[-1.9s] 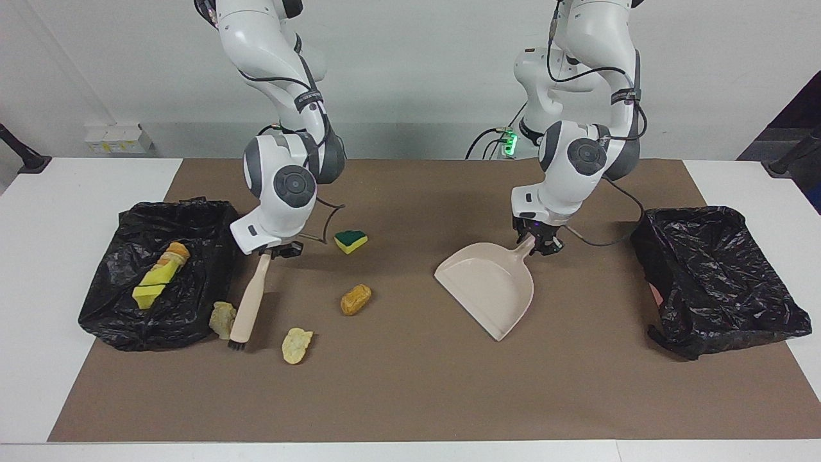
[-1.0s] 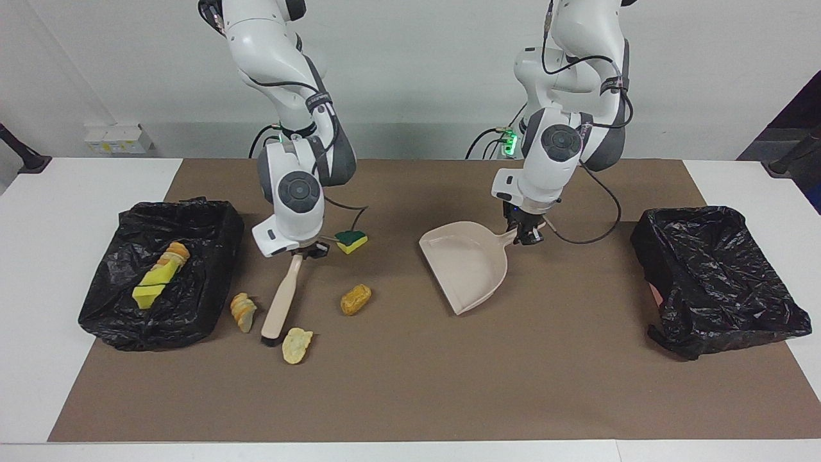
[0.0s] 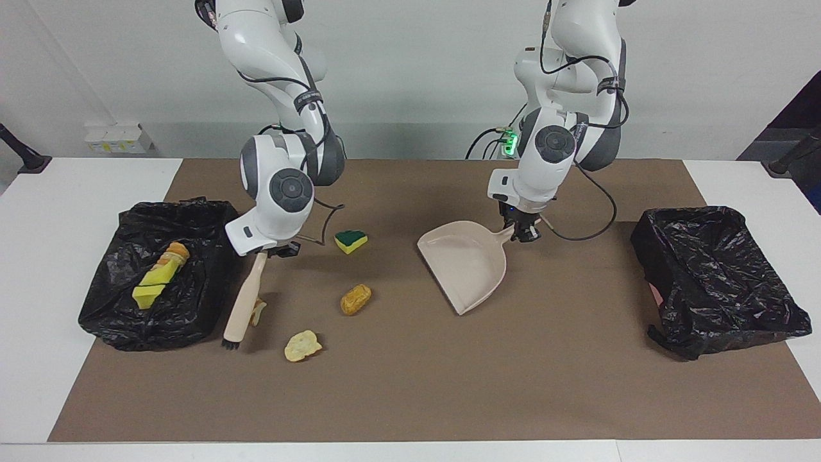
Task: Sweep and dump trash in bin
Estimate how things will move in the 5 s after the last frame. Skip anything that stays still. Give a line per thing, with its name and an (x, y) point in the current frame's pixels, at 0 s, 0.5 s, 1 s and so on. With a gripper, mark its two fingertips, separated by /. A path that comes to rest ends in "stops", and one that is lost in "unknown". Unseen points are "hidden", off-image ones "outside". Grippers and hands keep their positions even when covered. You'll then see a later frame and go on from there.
beige hand brush: (246, 298) (277, 304) (336, 295) (323, 296) (322, 319) (349, 316) (403, 282) (416, 262) (313, 288) (287, 292) (347, 286)
golden bread roll: (355, 299) (355, 299) (362, 296) (381, 292) (384, 291) (384, 291) (400, 270) (414, 255) stops
small croissant: (253, 309) (267, 308) (307, 299) (323, 287) (325, 286) (325, 287) (325, 287) (325, 287) (325, 287) (325, 287) (363, 280)
small croissant: (301, 345) (306, 345) (347, 351) (353, 349) (354, 349) (383, 340) (436, 316) (458, 303) (445, 301) stops
robot's right gripper: (251, 255)/(261, 257) (280, 262)/(290, 261) (333, 255)/(341, 251) (308, 255)/(318, 252) (290, 282)/(300, 279) (342, 274)/(351, 269) (387, 240)/(395, 235) (364, 237)/(373, 232) (285, 253)/(295, 250) (300, 250)/(309, 249) (357, 250)/(367, 248)

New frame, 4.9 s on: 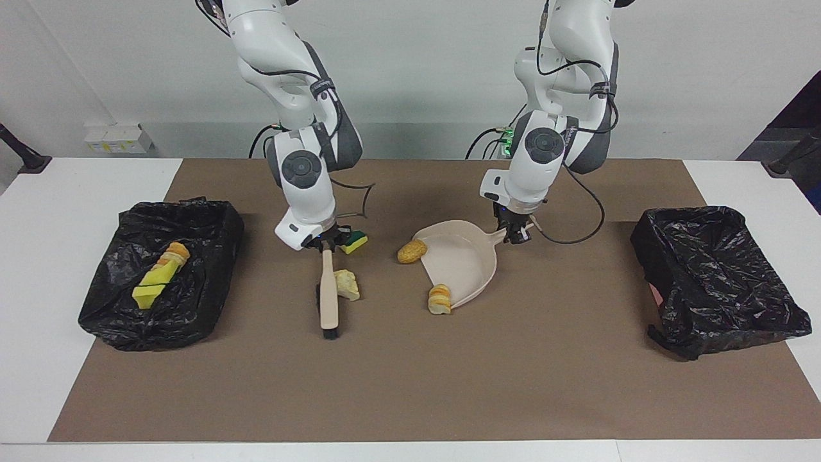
beige hand brush: (328, 290) (415, 272) (436, 259) (425, 250) (367, 241) (314, 227) (309, 225) (362, 231) (430, 239) (414, 250) (396, 251)
beige dustpan: (457, 259) (457, 259) (458, 258) (459, 257) (459, 254) (459, 252) (459, 252) (459, 252) (459, 252) (472, 260) (483, 263)
green and yellow sponge: (350, 240) (350, 240) (350, 240) (350, 240) (350, 240) (350, 240) (350, 240) (391, 240) (445, 240) (446, 252) (452, 258)
golden bread roll: (412, 252) (416, 245) (416, 244) (417, 243) (415, 240) (414, 240) (414, 240) (431, 236) (452, 231) (462, 239) (469, 242)
small croissant: (345, 284) (427, 267) (453, 249) (468, 239) (469, 237) (470, 235) (470, 235) (473, 236) (477, 238) (486, 245) (494, 246)
small croissant: (440, 299) (442, 297) (461, 286) (470, 280) (468, 278) (467, 275) (467, 275) (467, 275) (467, 275) (484, 283) (499, 287)
robot's left gripper: (500, 232)/(506, 241) (500, 232)/(506, 241) (501, 232)/(507, 241) (503, 232)/(509, 242) (503, 229)/(508, 238) (503, 229)/(508, 238) (503, 229)/(508, 238) (503, 229)/(508, 238) (504, 229)/(509, 238) (512, 230)/(518, 239) (521, 230)/(528, 238)
robot's right gripper: (343, 252)/(353, 250) (398, 238)/(406, 236) (428, 220)/(436, 216) (385, 207)/(394, 204) (330, 196)/(339, 196) (309, 190)/(318, 191) (338, 191)/(346, 191) (387, 201)/(396, 202) (435, 203)/(444, 202) (406, 212)/(415, 211) (387, 215)/(397, 215)

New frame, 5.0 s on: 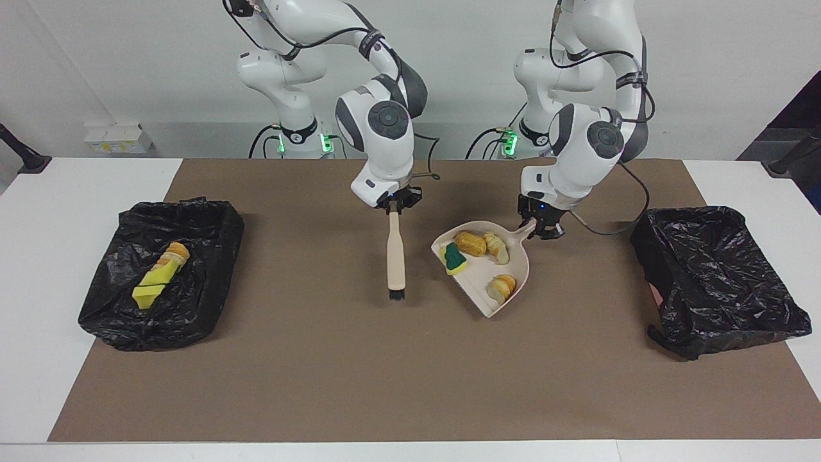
beige hand brush: (395, 250) (426, 214) (437, 207) (441, 203) stops
beige dustpan: (484, 263) (549, 251) (653, 243) (734, 238) (773, 240) (774, 245) (760, 248) (748, 252) (680, 267) (514, 290) (444, 301)
green and yellow sponge: (453, 258) (517, 251) (618, 250) (698, 248) (723, 259) (706, 278) stops
golden bread roll: (470, 243) (526, 231) (618, 230) (695, 228) (717, 236) (679, 240) (672, 236) stops
small croissant: (495, 246) (554, 233) (643, 224) (727, 221) (752, 229) (705, 244) hidden hidden hidden (694, 246) (694, 246)
small croissant: (500, 287) (573, 274) (678, 260) (766, 254) (772, 264) (729, 283) hidden hidden hidden (741, 284) (741, 284)
robot's left gripper: (522, 229)/(530, 238) (577, 208)/(587, 216) (656, 193)/(668, 198) (759, 177)/(775, 181) (805, 185)/outside outside outside (755, 203)/(772, 210) (607, 222)/(623, 225) (485, 238)/(498, 240) (438, 250)/(450, 252)
robot's right gripper: (389, 212)/(399, 212) (419, 181)/(428, 181) (435, 175)/(443, 175) (425, 168)/(452, 168) (370, 184)/(408, 180) (271, 194)/(316, 189) (210, 185)/(257, 182) (189, 181)/(235, 179) stops

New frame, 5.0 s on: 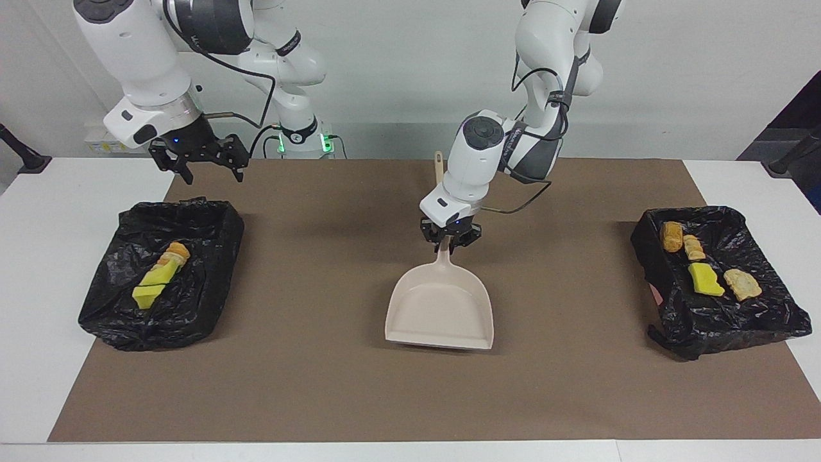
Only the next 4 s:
robot's left gripper: (437, 251)/(449, 252) (423, 252)/(435, 253) (428, 254)/(461, 256) (513, 234)/(551, 236) (585, 212)/(624, 216) (615, 178)/(659, 181) (626, 154)/(672, 157) stops

